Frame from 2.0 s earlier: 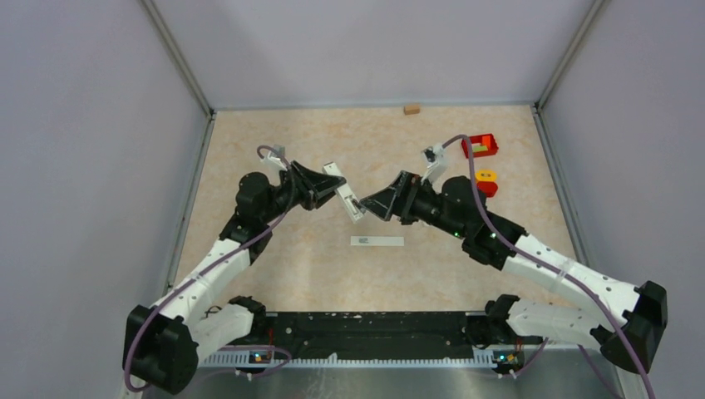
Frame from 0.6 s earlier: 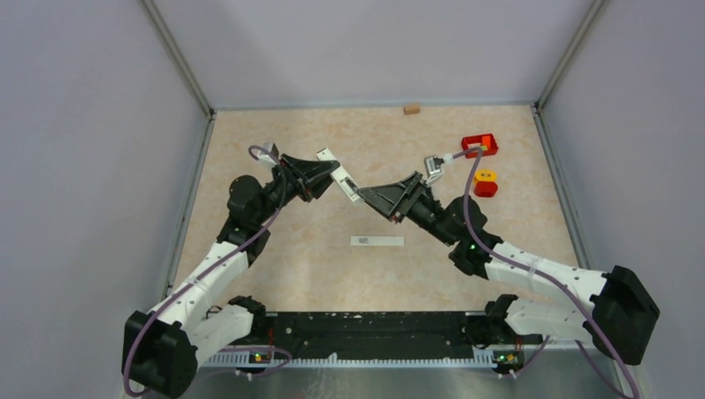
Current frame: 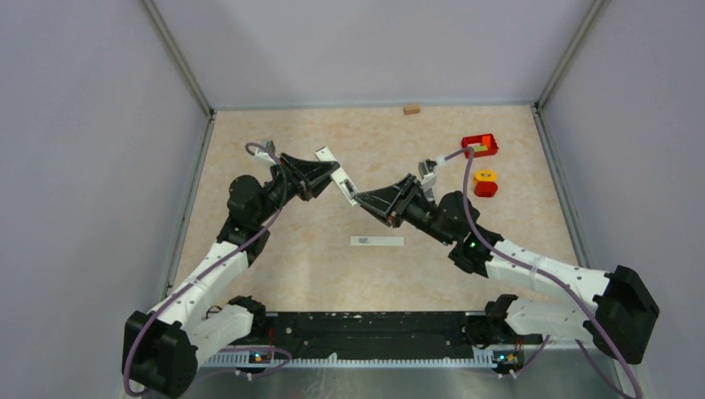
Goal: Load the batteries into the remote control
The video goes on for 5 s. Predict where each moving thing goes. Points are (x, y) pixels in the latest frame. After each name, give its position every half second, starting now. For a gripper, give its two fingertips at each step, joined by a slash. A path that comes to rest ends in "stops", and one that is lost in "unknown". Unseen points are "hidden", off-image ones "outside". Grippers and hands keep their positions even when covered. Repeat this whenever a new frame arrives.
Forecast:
white remote control: (338, 176) (337, 181) (337, 183) (338, 184) (337, 187) (336, 188) (334, 189) (331, 191) (329, 193) (323, 192) (332, 197)
small dark battery: (347, 188) (347, 193) (347, 195) (348, 197) (348, 200) (347, 201) (345, 203) (342, 204) (339, 207) (335, 204) (341, 211)
robot's left gripper: (339, 168)/(338, 163) (337, 172)/(337, 168) (336, 174)/(337, 170) (337, 176)/(337, 172) (333, 179)/(334, 176) (332, 181)/(334, 178) (332, 182)/(333, 178) (329, 183)/(331, 180) (326, 185)/(329, 181) (316, 184)/(319, 180) (327, 186)/(330, 184)
robot's right gripper: (357, 194)/(358, 199) (358, 198)/(360, 203) (359, 197)/(361, 205) (359, 200)/(361, 205) (362, 201)/(369, 213) (365, 201)/(373, 212) (355, 203)/(362, 210) (355, 205)/(358, 207) (351, 207)/(353, 208) (364, 205)/(373, 209) (354, 205)/(363, 207)

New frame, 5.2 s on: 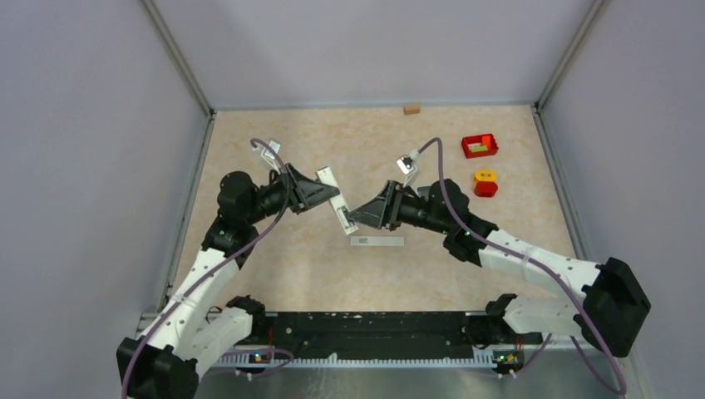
white remote control: (338, 201) (336, 204) (322, 199) (323, 203) (322, 202) (291, 203) (261, 209) (255, 213) (254, 213) (266, 213) (298, 214)
small dark battery: (346, 216) (342, 219) (329, 214) (330, 218) (328, 218) (301, 217) (273, 221) (267, 225) (267, 225) (277, 226) (307, 230)
robot's left gripper: (335, 190)/(337, 188) (337, 192)/(339, 191) (317, 188)/(321, 186) (320, 192)/(324, 191) (326, 194)/(330, 194) (280, 192)/(286, 188) (246, 205)/(253, 200) (245, 206)/(252, 202) (244, 206)/(252, 202) (253, 204)/(261, 200) (300, 204)/(306, 206)
robot's right gripper: (349, 214)/(356, 213) (347, 217)/(347, 217) (342, 211)/(351, 207) (332, 219)/(340, 212) (332, 222)/(335, 218) (324, 205)/(333, 202) (308, 189)/(329, 187) (305, 185)/(326, 183) (319, 184)/(321, 184) (342, 201)/(344, 200) (362, 220)/(366, 218)

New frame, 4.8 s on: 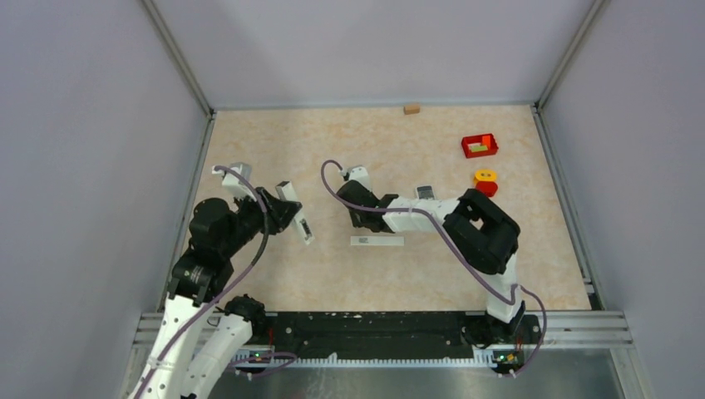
robot's right gripper: (359, 216)/(361, 215) (358, 223)/(370, 218) (362, 208)/(370, 206) (386, 208)/(391, 209) (389, 196)/(402, 196) (401, 216)/(410, 204) (417, 224)/(421, 214) (416, 226)/(419, 217) (408, 229)/(411, 219) (404, 223)/(407, 214) (403, 221)/(406, 214)

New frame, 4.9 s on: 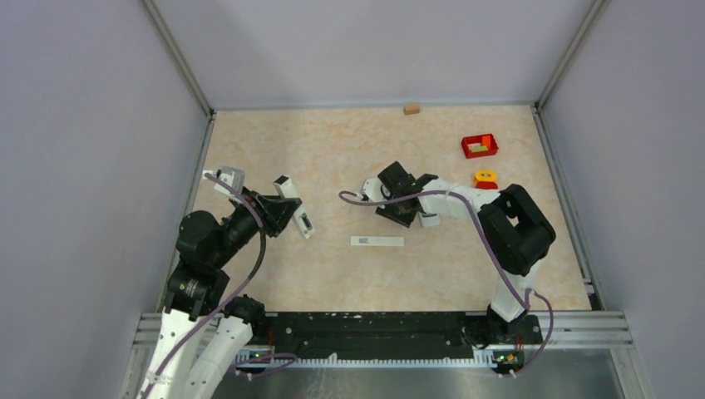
white remote control: (294, 207) (296, 206) (307, 204) (319, 200) (328, 196) (328, 195) (328, 195) (328, 195) (327, 194) stops
small dark battery: (305, 223) (306, 223) (317, 220) (329, 214) (337, 210) (337, 209) (337, 209) (337, 209) (336, 208) stops
robot's left gripper: (292, 196)/(299, 198) (294, 196)/(300, 198) (305, 193)/(310, 194) (323, 190)/(326, 189) (325, 185)/(327, 183) (327, 185)/(328, 183) (327, 185)/(328, 183) (327, 185)/(328, 183) (324, 183)/(326, 181) stops
robot's right gripper: (402, 222)/(405, 214) (404, 215)/(404, 214) (392, 189)/(393, 188) (365, 182)/(365, 182) (339, 202)/(340, 201) (338, 207)/(338, 206) (335, 207)/(336, 206) (333, 209)/(339, 202) (346, 198)/(368, 197) (333, 198)/(344, 211) (325, 199)/(332, 210)

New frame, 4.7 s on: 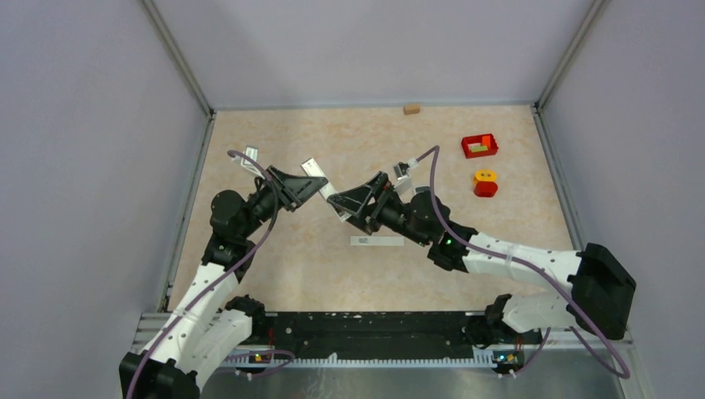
white remote control: (326, 190) (324, 189) (322, 186) (323, 188) (315, 194) (312, 201) (313, 207) (314, 208) (356, 211) (360, 221) (362, 223)
white battery cover: (378, 240) (378, 240) (378, 240) (378, 240) (378, 240) (378, 240) (378, 240) (378, 240) (378, 240) (379, 250) (380, 259)
small dark battery: (335, 204) (333, 203) (330, 200) (333, 203) (324, 208) (322, 214) (323, 219) (323, 218) hidden hidden hidden
small dark battery: (339, 202) (338, 201) (335, 198) (336, 201) (327, 206) (325, 212) (326, 217) (325, 216) hidden hidden hidden
robot's left gripper: (323, 179)/(325, 177) (322, 179)/(324, 177) (321, 175)/(322, 174) (320, 176)/(322, 175) (309, 184)/(313, 182) (308, 205)/(312, 201) (310, 203)/(314, 199) (300, 207)/(315, 196) (258, 209)/(279, 190) (259, 220)/(281, 202) (262, 224)/(285, 206)
robot's right gripper: (329, 198)/(338, 211) (325, 199)/(332, 210) (324, 199)/(327, 206) (327, 194)/(331, 206) (363, 208)/(383, 202) (356, 245)/(374, 228) (315, 229)/(329, 211) (316, 224)/(321, 216) (355, 221)/(358, 212) (373, 233)/(373, 224) (373, 237)/(376, 215)

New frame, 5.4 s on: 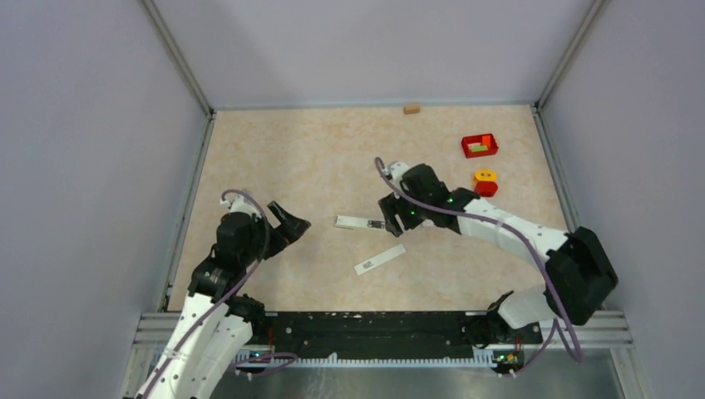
white battery cover: (380, 259) (380, 259) (380, 259) (378, 262) (374, 260) (373, 248) (366, 222) (364, 209) stops
robot's left gripper: (286, 238)/(308, 223) (321, 263)/(335, 249) (339, 269)/(352, 257) (353, 270)/(363, 261) (352, 264)/(360, 257) (359, 245)/(360, 244) (354, 209)/(354, 209) (349, 195)/(349, 195) (348, 198)/(349, 198) (346, 196)/(346, 196) (344, 194)/(346, 194)
robot's right gripper: (387, 228)/(405, 215) (399, 247)/(412, 245) (396, 245)/(406, 244) (393, 250)/(401, 250) (393, 253)/(401, 253) (391, 254)/(398, 254) (379, 227)/(400, 227) (380, 203)/(388, 202) (382, 214)/(382, 210) stops

